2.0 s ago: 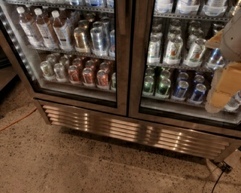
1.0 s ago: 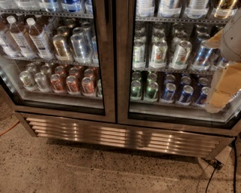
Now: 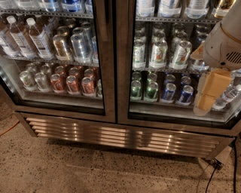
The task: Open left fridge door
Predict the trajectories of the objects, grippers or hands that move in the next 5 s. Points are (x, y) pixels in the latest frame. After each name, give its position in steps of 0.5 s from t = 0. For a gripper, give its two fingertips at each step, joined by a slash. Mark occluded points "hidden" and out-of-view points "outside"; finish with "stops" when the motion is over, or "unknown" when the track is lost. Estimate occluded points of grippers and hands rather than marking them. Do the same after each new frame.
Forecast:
robot gripper: (191, 57)/(198, 114) (188, 60)/(196, 114) (188, 64)/(198, 114) (183, 64)/(199, 113) (171, 60)/(196, 107) (168, 56)/(192, 102) (168, 57)/(186, 101) (172, 62)/(183, 103) (174, 64)/(182, 104) (175, 65)/(181, 103) (178, 65)/(180, 103)

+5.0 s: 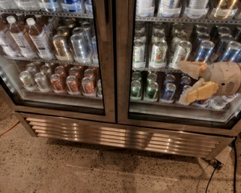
steel-framed glass fridge door: (58, 57) (58, 57) (58, 57) (58, 57) (58, 57) (64, 56) (83, 54) (111, 57) (111, 59) (99, 60) (86, 60)
robot gripper: (178, 65)/(180, 103) (181, 64)/(179, 101) (183, 65)/(177, 99) (183, 65)/(176, 99) (183, 58)/(179, 95) (184, 47)/(184, 89) (185, 37)/(185, 83) (185, 37)/(185, 83) (178, 34)/(176, 79) (169, 28)/(162, 73) (159, 23)/(148, 67)

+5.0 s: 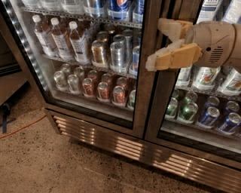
steel-framed glass fridge door: (86, 60) (93, 61) (100, 62) (105, 63) (105, 63) (104, 65) (87, 66) (64, 67) (86, 68) (92, 71) (86, 61)
robot gripper: (159, 23)/(148, 67) (159, 25)/(148, 68) (160, 28)/(148, 69) (159, 29)/(146, 65) (158, 30)/(139, 52) (148, 36)/(142, 45) (144, 38)/(141, 43) (142, 39)/(140, 44) stops

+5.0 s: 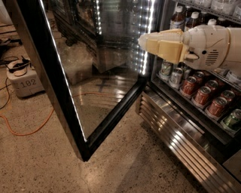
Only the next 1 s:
steel-framed glass fridge door: (86, 61) (105, 48) (56, 48)

